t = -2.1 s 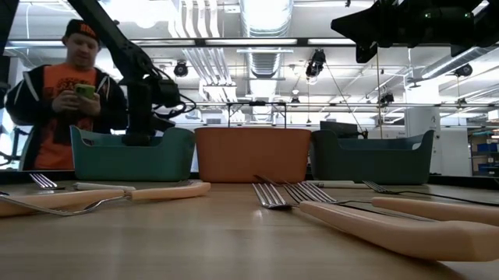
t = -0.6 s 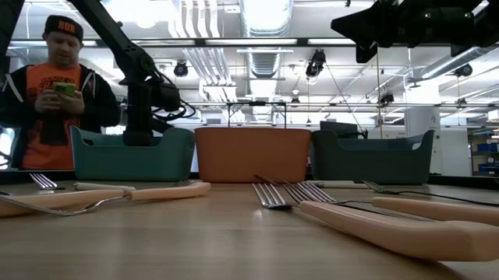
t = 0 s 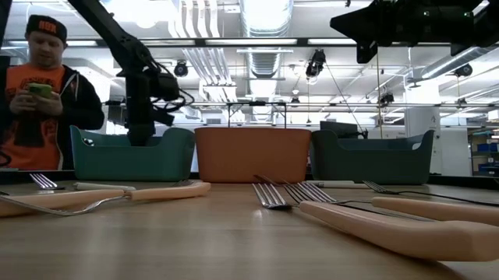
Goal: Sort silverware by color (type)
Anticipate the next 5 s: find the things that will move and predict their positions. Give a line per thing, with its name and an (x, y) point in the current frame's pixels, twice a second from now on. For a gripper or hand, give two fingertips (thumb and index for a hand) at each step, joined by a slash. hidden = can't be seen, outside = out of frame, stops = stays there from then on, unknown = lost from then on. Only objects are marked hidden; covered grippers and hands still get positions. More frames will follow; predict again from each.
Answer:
black metal fork: (431, 194) (431, 194) (431, 194) (431, 194) (431, 194) (431, 194) (431, 194) (431, 194) (431, 194) (429, 194) (421, 185)
hand on the left: (30, 92)/(37, 97) (21, 89)/(28, 95) (25, 89)/(32, 96) (23, 89)/(30, 95) (22, 88)/(31, 94) (30, 89)/(40, 96) (61, 96)/(71, 101) (94, 105)/(103, 110) (101, 109)/(111, 112) (97, 107)/(107, 110) (92, 104)/(102, 107)
hand on the right: (54, 93)/(37, 98) (47, 93)/(30, 96) (51, 92)/(34, 96) (48, 90)/(31, 97) (47, 89)/(32, 98) (53, 91)/(41, 99) (74, 102)/(67, 106) (101, 109)/(97, 114) (107, 112)/(103, 117) (104, 111)/(100, 116) (100, 109)/(95, 113)
robot's left gripper: (140, 158)/(140, 158) (154, 122)/(154, 122) (172, 76)/(172, 76) (172, 47)/(172, 47) (181, 39)/(181, 39) (188, 16)/(188, 16) (183, 11)/(183, 11) stops
robot's right gripper: (328, 22)/(328, 22) (326, 24)/(326, 24) (308, 28)/(308, 29) (298, 36)/(298, 37) (314, 72)/(314, 73) (363, 104)/(363, 104) (431, 142)/(431, 142) (421, 153)/(424, 154) (409, 154)/(422, 156) (415, 197)/(427, 196) (423, 218)/(424, 217)

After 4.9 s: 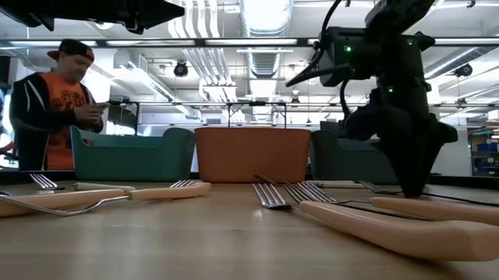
black metal fork: (428, 194) (391, 148) (292, 68) (239, 46) (218, 69) (220, 87) (223, 104) (230, 124) hidden hidden hidden
hand on the left: (94, 105)/(104, 109) (83, 98)/(94, 102) (72, 92)/(83, 96) (61, 92)/(71, 98) (69, 97)/(79, 104) (63, 125)/(66, 133) (56, 152)/(53, 162) (53, 160)/(45, 170) (46, 161)/(37, 170) outside outside
hand on the right: (101, 110)/(97, 114) (94, 104)/(87, 108) (85, 100)/(76, 104) (77, 100)/(66, 103) (83, 104)/(73, 108) (90, 113)/(84, 117) (98, 122)/(94, 126) (105, 122)/(102, 127) outside outside outside
robot's left gripper: (183, 12)/(183, 12) (183, 12)/(183, 12) (183, 16)/(183, 16) (181, 22)/(181, 22) (177, 25)/(177, 25) (164, 42)/(164, 42) (145, 53)/(145, 53) (133, 56)/(133, 56) (125, 41)/(125, 41) stops
robot's right gripper: (424, 218)/(427, 217) (391, 172)/(391, 172) (282, 62)/(282, 62) (240, 48)/(240, 48) (220, 71)/(220, 71) (224, 105)/(224, 105) (224, 104)/(224, 104) (232, 123)/(232, 123) (242, 146)/(242, 146) (248, 157)/(248, 157) (250, 159)/(250, 159)

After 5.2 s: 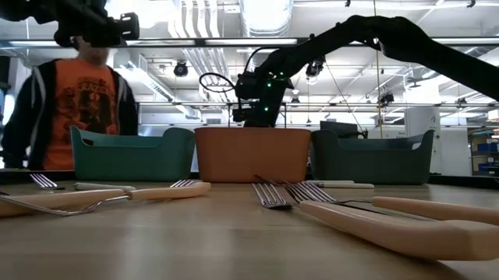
robot's left gripper: (125, 45)/(125, 45) (125, 46)/(125, 46) (125, 46)/(125, 46) (125, 46)/(125, 46) (141, 44)/(141, 44) (164, 51)/(164, 51) (164, 51)/(164, 51) (164, 52)/(164, 52) (166, 61)/(166, 61) (136, 114)/(136, 114) (129, 115)/(129, 115)
robot's right gripper: (253, 160)/(253, 160) (254, 161)/(254, 161) (254, 161)/(254, 161) (253, 160)/(253, 160) (249, 150)/(249, 150) (245, 141)/(245, 141) (249, 159)/(249, 159) (248, 160)/(249, 160) (246, 142)/(247, 142) (250, 89)/(252, 89) (256, 54)/(257, 55)

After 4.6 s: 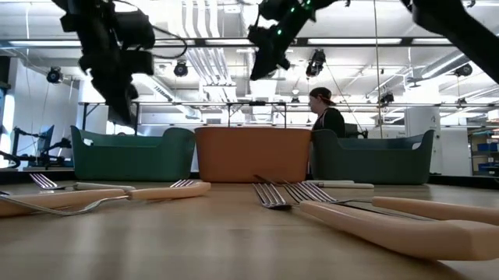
white-handled fork: (84, 186) (84, 186) (84, 186) (84, 186) (84, 186) (84, 186) (95, 176) (121, 151) (147, 126) (184, 84) (224, 37)
robot's left gripper: (128, 123)/(128, 123) (126, 113)/(126, 113) (112, 125)/(112, 125) (104, 156)/(102, 155) (108, 167)/(95, 163) (115, 169)/(104, 167) (111, 188)/(100, 188) (108, 192)/(106, 192) (140, 141)/(139, 140) (209, 48)/(209, 47) (235, 15)/(235, 15)
robot's right gripper: (252, 80)/(254, 81) (257, 51)/(258, 52) (258, 50)/(259, 52) (262, 54)/(263, 55) (265, 51)/(265, 52) (266, 50)/(266, 51) (269, 50)/(269, 51) (271, 45)/(271, 46) (279, 33)/(279, 35) (269, 12)/(268, 14) outside/(254, 4)

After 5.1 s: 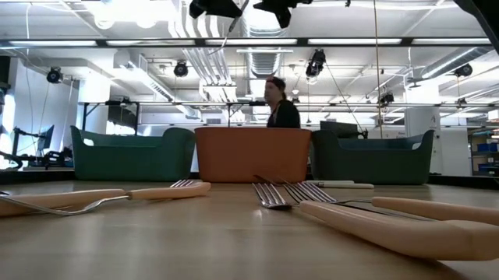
white-handled fork: (232, 27) (232, 31) (233, 35) (233, 39) (235, 41) (264, 58) (301, 73) (328, 95) (344, 120) (348, 133) (350, 138)
hand on the left: outside outside outside outside outside (47, 93)/(38, 90) outside outside outside (55, 149)/(48, 159) outside
robot's left gripper: (236, 15)/(237, 15) (234, 25)/(235, 25) (236, 30)/(237, 29) (235, 30)/(237, 29) (234, 30)/(235, 29) (225, 21)/(231, 20) (191, 10)/(198, 9) (183, 3)/(189, 2) (179, 3)/(185, 2) stops
robot's right gripper: outside/(254, 6) (244, 11)/(248, 27) (236, 23)/(242, 38) (234, 25)/(237, 29) (235, 28)/(236, 28) (256, 53)/(256, 53) (296, 63)/(296, 63) (322, 77)/(323, 77) (341, 119)/(341, 119) (344, 129)/(345, 129) (347, 130)/(347, 130)

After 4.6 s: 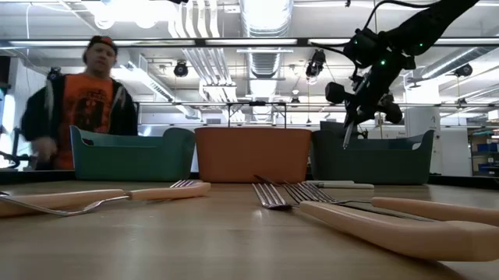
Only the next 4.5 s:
white-handled fork: (349, 136) (351, 138) (353, 140) (357, 141) (360, 142) (364, 142) (367, 143) hidden hidden hidden
hand on the left: (55, 149)/(48, 159) outside outside outside outside outside outside (189, 65)/(179, 50) (206, 84)/(198, 77) (233, 115)/(231, 122)
robot's left gripper: (179, 3)/(185, 2) (178, 5)/(184, 4) (177, 7)/(183, 7) (177, 8)/(183, 7) (177, 8)/(183, 7) (177, 8)/(183, 7) (177, 8)/(183, 8) (177, 8)/(183, 8) (176, 10)/(182, 10) (155, 52)/(161, 47)
robot's right gripper: (344, 129)/(345, 129) (347, 130)/(347, 130) (350, 132)/(350, 132) (350, 132)/(353, 133) (352, 135)/(359, 137) (354, 137)/(367, 140) (359, 137)/(374, 139) (364, 132)/(379, 133) (339, 112)/(353, 116) (316, 80)/(327, 85)

